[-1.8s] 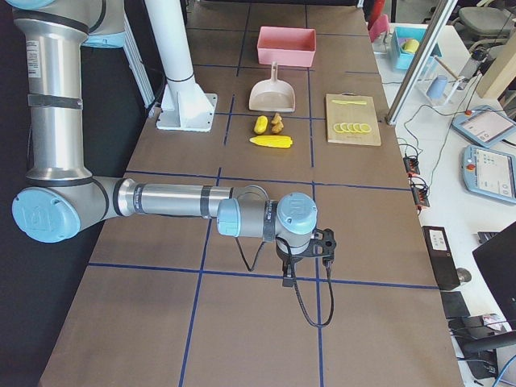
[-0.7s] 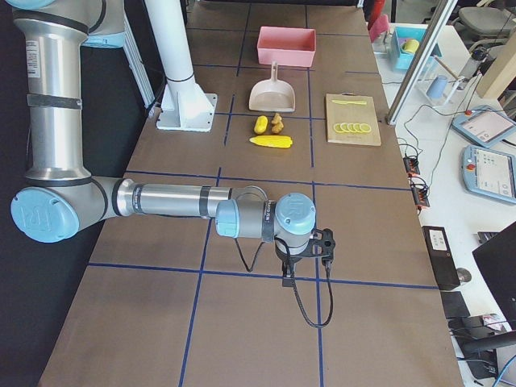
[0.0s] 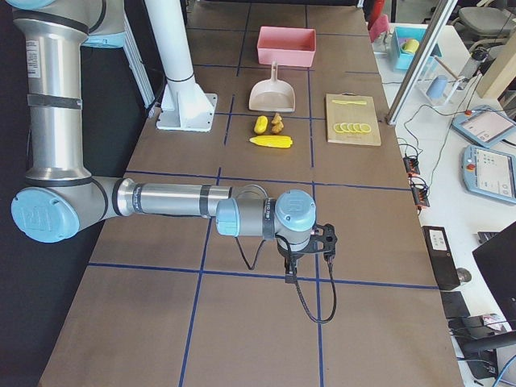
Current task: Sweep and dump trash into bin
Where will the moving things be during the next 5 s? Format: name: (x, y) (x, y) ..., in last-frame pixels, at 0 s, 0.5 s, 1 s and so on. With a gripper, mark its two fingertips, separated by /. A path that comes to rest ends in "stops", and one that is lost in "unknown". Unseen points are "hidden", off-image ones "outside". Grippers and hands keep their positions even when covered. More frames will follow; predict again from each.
robot's left gripper: outside outside/(302, 4) (314, 2)/(307, 10) (313, 10)/(304, 17) (309, 23)/(299, 29) (308, 26)/(297, 32) (307, 28)/(297, 33) (307, 28)/(297, 34) (308, 29)/(298, 34) (308, 30)/(297, 35) (303, 35)/(289, 39)
robot's right gripper: (291, 246)/(290, 275) (295, 232)/(296, 261) (295, 210)/(293, 237) (284, 177)/(279, 200) (272, 174)/(267, 195) (256, 180)/(250, 200) (249, 189)/(241, 207) (245, 193)/(238, 211) (243, 196)/(237, 209) (240, 201)/(238, 206) (240, 195)/(238, 200)

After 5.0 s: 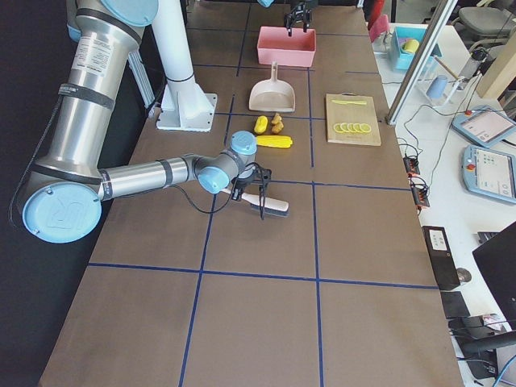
hand brush with dark bristles: (259, 202) (262, 196) (264, 191) (265, 188) (266, 185) (266, 185) (266, 185) (266, 185) (266, 185) (266, 185) (265, 175)
robot's left gripper: (302, 35)/(289, 39) (292, 42)/(276, 43) (286, 60)/(269, 61) (285, 68)/(269, 68) (285, 71)/(269, 71) (283, 73)/(267, 73) (281, 74)/(265, 74) (279, 74)/(263, 74) (276, 75)/(265, 75) stops
robot's right gripper: (240, 195)/(238, 200) (243, 190)/(241, 195) (245, 182)/(243, 188) (246, 180)/(244, 185) (246, 176)/(244, 182) stops

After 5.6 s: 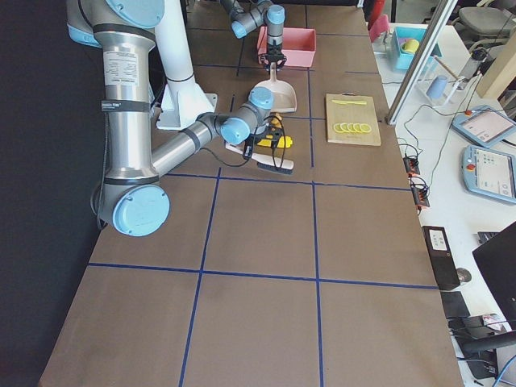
hand brush with dark bristles: (264, 160) (262, 145) (263, 144) (264, 144) (264, 144) (263, 137) (261, 129) (259, 120) (258, 115) stops
yellow corn cob: (272, 141) (272, 141) (272, 140) (272, 140) (272, 139) (270, 134) (266, 128) (263, 122) stops
small yellow potato: hidden (260, 124) (260, 124) (260, 124) (260, 124) (260, 120) (259, 116) (257, 112) (257, 109) (255, 109) (252, 110)
tan ginger root: (277, 123) (277, 123) (277, 123) (277, 123) (277, 123) (278, 120) (280, 115) (282, 111) (283, 110) (281, 109) (277, 107)
robot's right gripper: (247, 153)/(246, 158) (244, 141)/(243, 144) (245, 142)/(244, 145) (248, 146)/(248, 149) (248, 144)/(248, 146) (246, 135)/(246, 138) (243, 126)/(243, 129) (242, 118)/(243, 121) (243, 114)/(243, 117) stops

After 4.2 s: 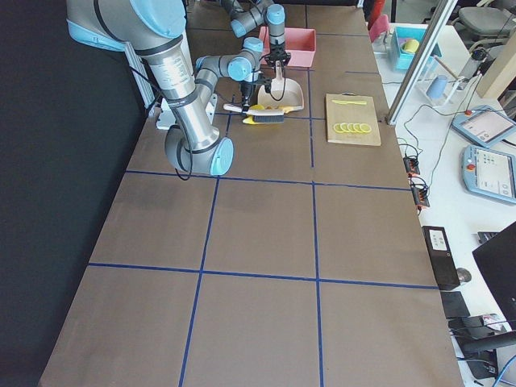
hand brush with dark bristles: (258, 114) (258, 114) (257, 114) (255, 112) (253, 110) (254, 106) (258, 101) (262, 96) (264, 92) (266, 90) (270, 90)
beige dustpan: (281, 91) (275, 92) (271, 92) (267, 93) (264, 93) (262, 94) (262, 95) (261, 96) (261, 97) (259, 98) (257, 98)
yellow corn cob: (262, 119) (262, 119) (261, 119) (259, 117) (257, 115) (257, 113) (257, 110) (257, 107) stops
small yellow potato: (257, 109) (254, 109) (251, 110) (247, 109) (244, 109) (243, 107) (244, 105) (245, 102) (245, 102) (244, 103) (241, 102)
tan ginger root: (284, 110) (279, 108) (276, 107) (273, 106) (271, 105) hidden hidden hidden hidden hidden hidden
robot's left gripper: (280, 73)/(274, 73) (278, 73)/(272, 74) (270, 72)/(264, 72) (266, 73)/(260, 73) (264, 74)/(258, 73) (264, 74)/(258, 74) (264, 74)/(258, 74) (264, 74)/(258, 74) (264, 75)/(258, 75) (263, 80)/(257, 80) (260, 82)/(254, 82)
robot's right gripper: (243, 113)/(243, 116) (242, 113)/(242, 116) (243, 114)/(243, 117) (243, 114)/(243, 117) (238, 110)/(238, 114) (239, 103)/(239, 106) (243, 96)/(243, 99) (247, 93)/(247, 96) (249, 91)/(249, 94) (250, 88)/(250, 91) (252, 84)/(252, 88)

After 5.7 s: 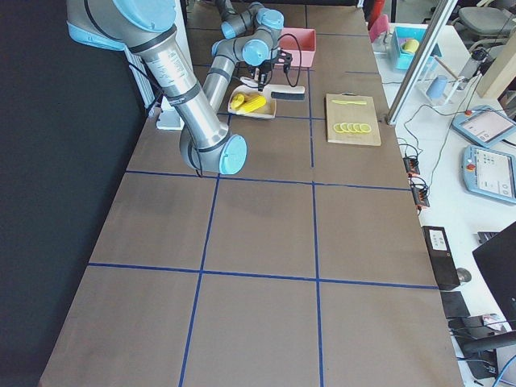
hand brush with dark bristles: (277, 90) (280, 93) (282, 95) (284, 97) (284, 104) (284, 112) (284, 116) (282, 127) (276, 144) (269, 160) (262, 177)
beige dustpan: (253, 98) (259, 88) (265, 77) (271, 67) (281, 45) (292, 22) (295, 10) (297, 4) (296, 5) (292, 7) (289, 10)
yellow corn cob: (252, 104) (259, 93) (265, 82) (272, 72) (281, 50) (291, 27) (294, 15) (297, 8) (296, 9) (292, 13) (288, 17)
small yellow potato: (237, 101) (243, 91) (249, 81) (254, 72) hidden hidden (281, 11) (283, 10) (283, 11) (279, 14) (275, 18)
tan ginger root: (248, 98) hidden hidden hidden hidden hidden (289, 6) (290, 5) (289, 4) (285, 7) (282, 9)
robot's left gripper: (258, 82)/(252, 81) (260, 80)/(255, 79) (267, 71)/(261, 70) (269, 55)/(263, 54) (276, 37)/(270, 37) (281, 16)/(275, 16) (283, 3)/(278, 3) outside outside outside outside
robot's right gripper: (261, 87)/(260, 91) (263, 91)/(263, 95) (264, 92)/(264, 97) (267, 95)/(266, 99) (266, 105)/(265, 109) (265, 111)/(264, 115) (268, 113)/(267, 117) (261, 127)/(261, 132) (256, 144)/(256, 149) (249, 164)/(249, 169) (242, 174)/(242, 179)

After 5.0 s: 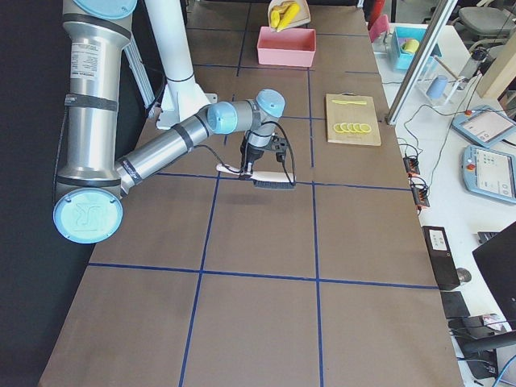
hand brush with dark bristles: (262, 177) (262, 178) (263, 184) (267, 199) (271, 212) (268, 210) (265, 209) (263, 206) stops
beige dustpan: (289, 10) (290, 10) (290, 9) (290, 10) (290, 11) (288, 13) (286, 15) (288, 17) (285, 33) (280, 54) (275, 75)
small yellow potato: (275, 18) (289, 35) (299, 46) (303, 45) stops
robot's left gripper: outside outside outside outside outside outside outside outside (281, 13)/(275, 13) (281, 37)/(275, 37) (279, 57)/(273, 56)
robot's right gripper: (242, 174)/(242, 179) (241, 175)/(241, 180) (241, 177)/(241, 183) (248, 199)/(247, 205) (252, 207)/(251, 213) (250, 203)/(250, 209) (246, 205)/(245, 210) (248, 198)/(246, 213) (261, 192)/(258, 212) (274, 192)/(270, 213) (279, 189)/(276, 211)

